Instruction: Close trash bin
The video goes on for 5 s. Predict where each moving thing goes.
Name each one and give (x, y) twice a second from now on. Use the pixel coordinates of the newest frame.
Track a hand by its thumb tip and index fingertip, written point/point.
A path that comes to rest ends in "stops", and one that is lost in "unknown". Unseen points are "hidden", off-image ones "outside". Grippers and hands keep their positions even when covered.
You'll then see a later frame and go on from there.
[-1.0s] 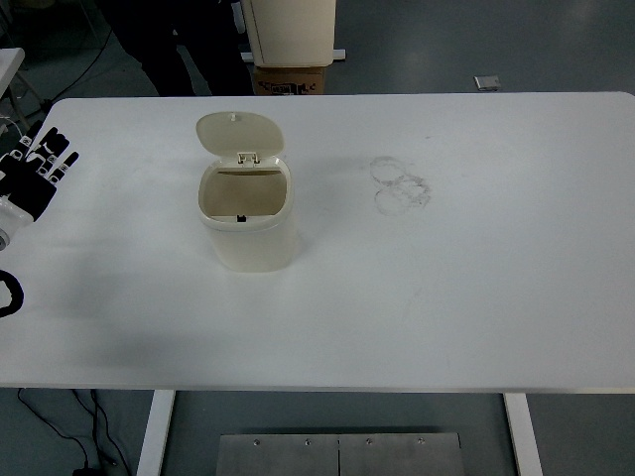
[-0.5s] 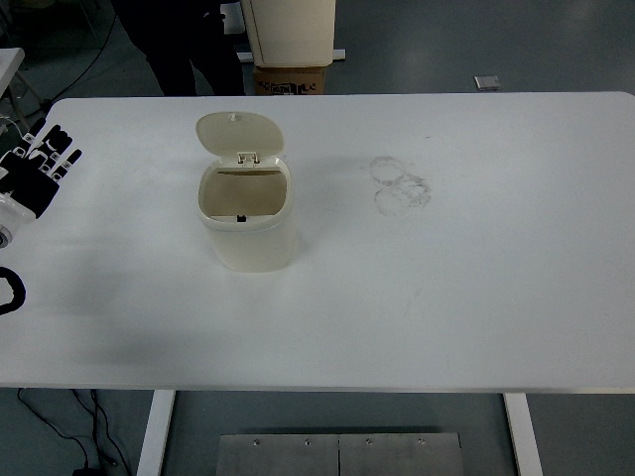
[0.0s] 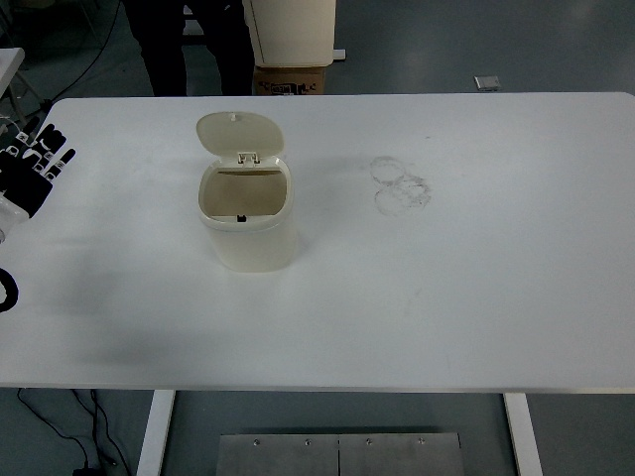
small cream lidded trash bin: (246, 193) (246, 193) (246, 193) (246, 193) (246, 193) (246, 193) (246, 193) (247, 200) (249, 212) (249, 218) (250, 219)
black and white robot hand: (59, 132)/(37, 118) (40, 124)/(16, 110) (74, 78)/(55, 47) (123, 94)/(120, 72) (168, 121)/(170, 92) (194, 141)/(187, 108) (210, 149)/(207, 107) (225, 175)/(230, 126) (229, 202)/(237, 156) (232, 214)/(239, 171) (238, 220)/(239, 175)

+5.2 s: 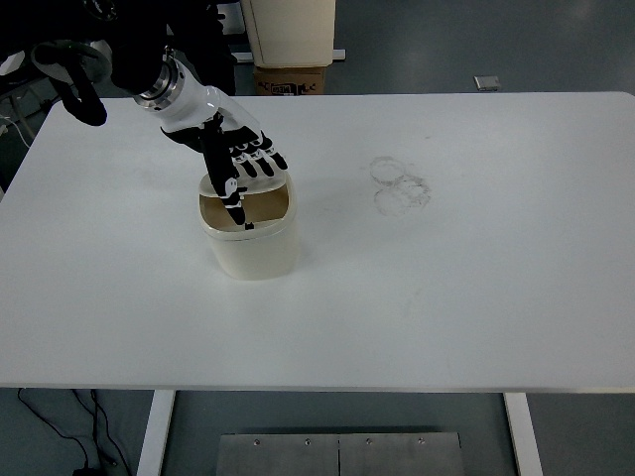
black and white robot hand: (241, 223)/(239, 178) (235, 236)/(246, 189) (233, 246)/(247, 199) (226, 213)/(232, 170) (217, 170)/(215, 133) (179, 94)/(170, 69) (107, 61)/(94, 47) (52, 98)/(39, 88) (34, 137)/(19, 134) (34, 133)/(15, 129) (39, 121)/(18, 115)

